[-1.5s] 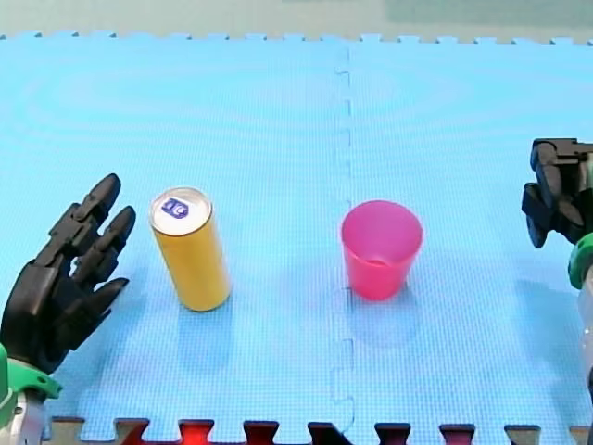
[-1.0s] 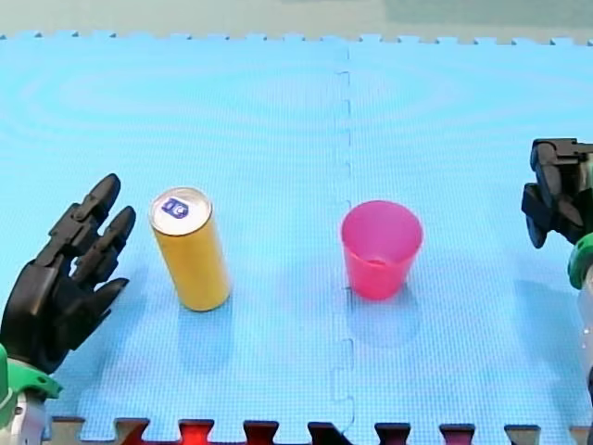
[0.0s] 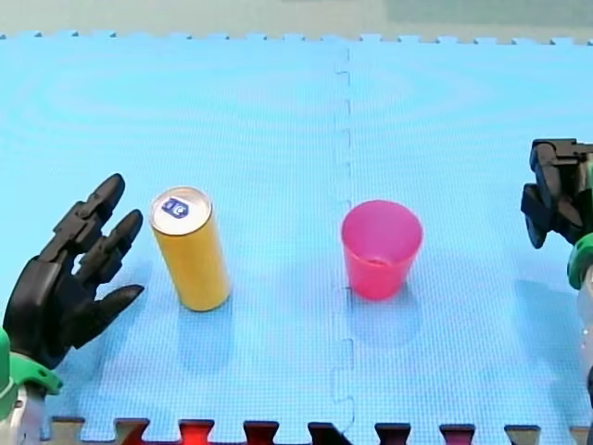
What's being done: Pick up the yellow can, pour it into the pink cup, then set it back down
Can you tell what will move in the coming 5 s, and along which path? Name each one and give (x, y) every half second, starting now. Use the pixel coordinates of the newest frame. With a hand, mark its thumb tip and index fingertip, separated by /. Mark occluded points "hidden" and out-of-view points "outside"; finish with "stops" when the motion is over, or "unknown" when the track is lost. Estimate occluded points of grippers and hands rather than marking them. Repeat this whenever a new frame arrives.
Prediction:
yellow can: (191, 251) (191, 251) (191, 251) (195, 250) (203, 250) (207, 250) (207, 250) (207, 249) (211, 242) (209, 233) (199, 219)
left robot hand: (143, 288)/(119, 175) (164, 290)/(147, 176) (184, 292)/(176, 177) (200, 294)/(193, 178) (209, 295)/(204, 179) (216, 291)/(209, 179) (226, 277)/(211, 173) (231, 270)/(211, 173) (239, 265)/(211, 196) (239, 256)/(212, 193) (229, 240)/(213, 178)
right robot hand: (537, 248)/(550, 206) (539, 247)/(552, 205) (541, 247)/(554, 205) (543, 247)/(556, 205) (546, 249)/(560, 207) stops

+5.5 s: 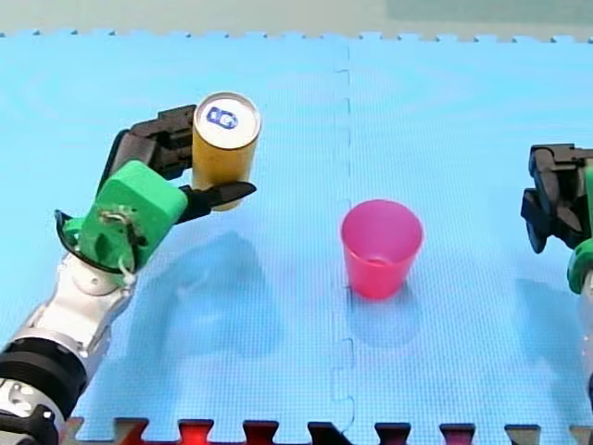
yellow can: (225, 151) (238, 132) (251, 133) (287, 128) (297, 121) (291, 121) (287, 118) (294, 119) (305, 119) (311, 118) (307, 115)
left robot hand: (255, 188)/(236, 113) (266, 174)/(248, 91) (272, 182)/(270, 92) (301, 173)/(310, 82) (306, 166)/(322, 74) (291, 162)/(319, 78) (285, 156)/(313, 82) (291, 157)/(322, 84) (300, 158)/(333, 85) (304, 157)/(340, 84) (298, 154)/(336, 83)
right robot hand: (537, 252)/(550, 210) (534, 254)/(546, 213) (529, 255)/(541, 215) (516, 253)/(529, 213) stops

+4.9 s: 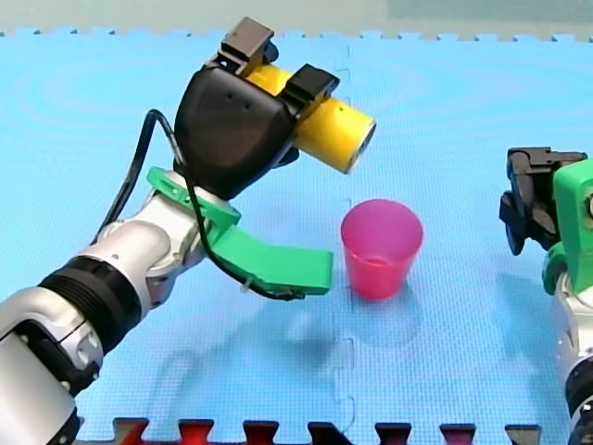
yellow can: (307, 115) (306, 115) (304, 117) (286, 110) (272, 120) (265, 152) (237, 174) (192, 187) (168, 201) (186, 215) (198, 222)
left robot hand: (298, 154)/(336, 83) (297, 154)/(336, 83) (300, 157)/(334, 83) (300, 152)/(306, 60) (299, 164)/(281, 65) (297, 192)/(272, 107) (270, 206)/(241, 135) (227, 211)/(195, 152) (202, 219)/(169, 168) (219, 232)/(185, 179) (229, 240)/(196, 186)
right robot hand: (516, 254)/(526, 214) (516, 253)/(528, 214) (516, 255)/(530, 215) (517, 256)/(530, 216) (518, 256)/(531, 216) (517, 256)/(530, 216) (521, 259)/(534, 218) (529, 262)/(542, 221) (536, 265)/(549, 224) (539, 266)/(552, 225) (544, 265)/(559, 224)

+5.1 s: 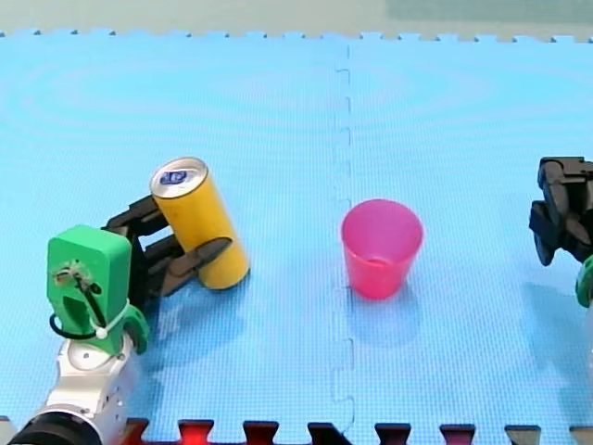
yellow can: (200, 223) (206, 233) (208, 237) stops
left robot hand: (232, 241)/(198, 188) (237, 253)/(203, 195) (240, 261)/(208, 199) (243, 267)/(212, 202) (239, 257)/(203, 191) (237, 249)/(184, 173) (229, 244)/(184, 172) (169, 248)/(143, 163) (149, 266)/(125, 169) (138, 272)/(114, 173) (129, 275)/(105, 173)

